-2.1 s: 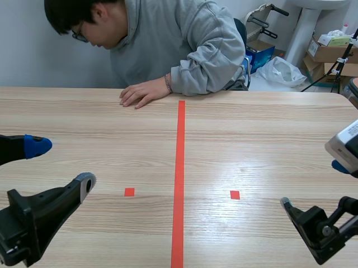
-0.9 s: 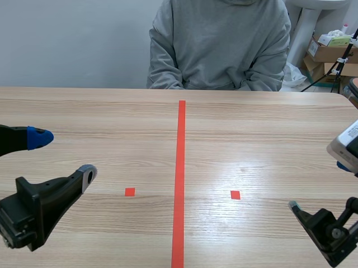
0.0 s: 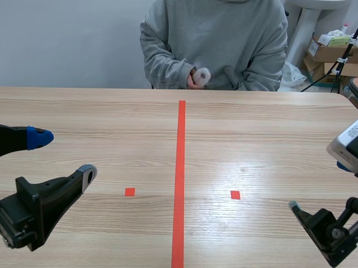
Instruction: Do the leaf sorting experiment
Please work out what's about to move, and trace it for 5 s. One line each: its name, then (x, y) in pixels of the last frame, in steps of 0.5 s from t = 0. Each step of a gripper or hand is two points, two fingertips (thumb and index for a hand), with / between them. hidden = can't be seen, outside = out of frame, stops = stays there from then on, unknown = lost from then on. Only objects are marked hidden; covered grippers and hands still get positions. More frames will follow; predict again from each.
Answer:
small round-leaf card on yellow brick: (202, 78) (176, 124) (177, 162) stops
hand on the left: (200, 76)/(201, 87) (194, 140)/(166, 136) (199, 176)/(165, 170) (197, 170)/(165, 168) (199, 110)/(187, 111) outside outside outside outside outside outside
robot's left gripper: (55, 139)/(92, 166) (55, 139)/(92, 166) (55, 139)/(92, 166) (55, 139)/(94, 164) (55, 139)/(94, 164) (55, 139)/(94, 164) (55, 139)/(94, 164) (55, 139)/(94, 164) (30, 126)/(70, 151) stops
robot's right gripper: (292, 206)/(337, 167) (292, 206)/(337, 167) (292, 206)/(337, 167) (293, 207)/(338, 168) (294, 210)/(338, 171) (294, 210)/(338, 171) (302, 201)/(343, 158) (271, 142)/(302, 99) (209, 149)/(229, 115) (165, 165)/(184, 129) (178, 161)/(186, 144)

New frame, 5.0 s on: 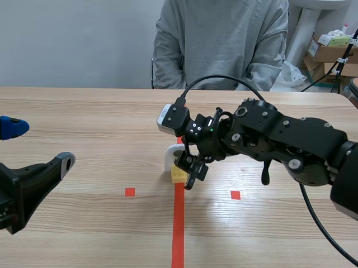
small round-leaf card on yellow brick: (178, 162) (177, 158) (184, 154) (245, 113) (293, 105) (294, 115) (295, 124) (296, 132) stops
robot's right gripper: (178, 161)/(186, 144) (179, 153)/(181, 149) (187, 148)/(188, 145) (248, 109)/(250, 108) (298, 101)/(300, 100) (299, 125)/(302, 125) (278, 130)/(310, 129) (275, 106)/(311, 98) (263, 141)/(298, 109) (297, 184)/(328, 150) (298, 180)/(330, 146)

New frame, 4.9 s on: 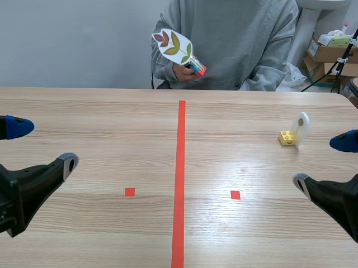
colourful leaf sprig card on pink and blue bricks: (178, 51) (176, 91) (184, 116) stops
hand on the left: (192, 63)/(194, 72) (189, 113)/(175, 123) (192, 138)/(172, 146) (194, 144)/(166, 147) outside outside outside outside outside outside outside
hand on the right: outside outside outside outside outside (150, 71)/(147, 76) (153, 46)/(150, 54) outside outside outside outside
robot's left gripper: (35, 128)/(73, 154) (35, 128)/(73, 154) (35, 128)/(73, 154) (35, 129)/(73, 154) (35, 131)/(73, 157) (35, 131)/(73, 157) (52, 116)/(86, 146) (108, 131)/(130, 156) (147, 121)/(170, 138) (179, 117)/(203, 137) (182, 117)/(198, 129)
robot's right gripper: (298, 180)/(330, 146) (299, 181)/(331, 147) (295, 168)/(328, 135) (295, 168)/(328, 135) (296, 172)/(329, 138) stops

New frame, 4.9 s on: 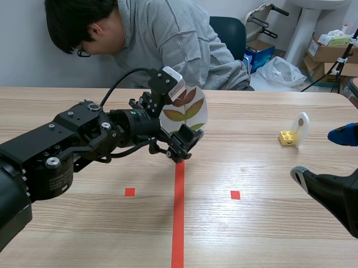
colourful leaf sprig card on pink and blue bricks: (183, 116) (186, 119) (185, 120) (115, 97) (54, 93) (40, 99) stops
lobed grey leaf card on blue brick: hidden hidden hidden hidden hidden hidden hidden hidden hidden (176, 51) (174, 107)
hand on the left: outside outside outside outside outside outside outside outside outside (164, 33)/(164, 42) (166, 76)/(167, 83)
robot's left gripper: (180, 115)/(200, 131) (190, 121)/(191, 122) (188, 121)/(188, 121) (113, 98)/(113, 98) (55, 89)/(55, 89) (43, 96)/(43, 96) (25, 90)/(60, 93) (21, 62)/(62, 78) (65, 119)/(103, 157) (69, 153)/(107, 196) (69, 148)/(110, 186)

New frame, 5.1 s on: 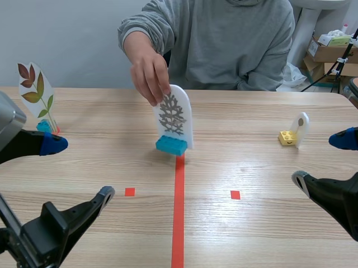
lobed grey leaf card on blue brick: (173, 121) (182, 132) stops
hand on the left: (166, 87)/(167, 93) (177, 104)/(182, 109) outside outside outside outside outside outside outside outside outside
robot's left gripper: (69, 148)/(110, 186) (69, 148)/(110, 186) (69, 148)/(110, 186) (69, 151)/(109, 189) (69, 151)/(109, 189) (69, 151)/(109, 189) (75, 131)/(109, 170) (116, 122)/(136, 152) (173, 113)/(190, 140) (180, 114)/(195, 138) (186, 123)/(189, 127)

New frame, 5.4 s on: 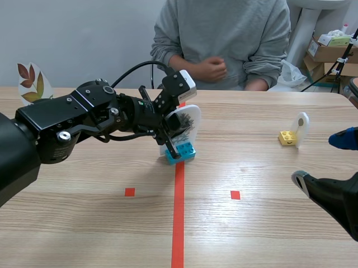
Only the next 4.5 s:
lobed grey leaf card on blue brick: (181, 134) (167, 126) (125, 130) (48, 138) (28, 135) stops
hand on the left: (223, 60)/(223, 66) outside outside outside outside outside outside outside outside (194, 145)/(174, 154)
robot's left gripper: (188, 124)/(189, 125) (185, 119)/(185, 120) (128, 117)/(129, 117) (41, 123)/(42, 123) (24, 120)/(25, 120) (19, 123)/(29, 124) (2, 104)/(38, 111) (31, 107)/(62, 129) (57, 151)/(86, 187) (56, 156)/(86, 192)

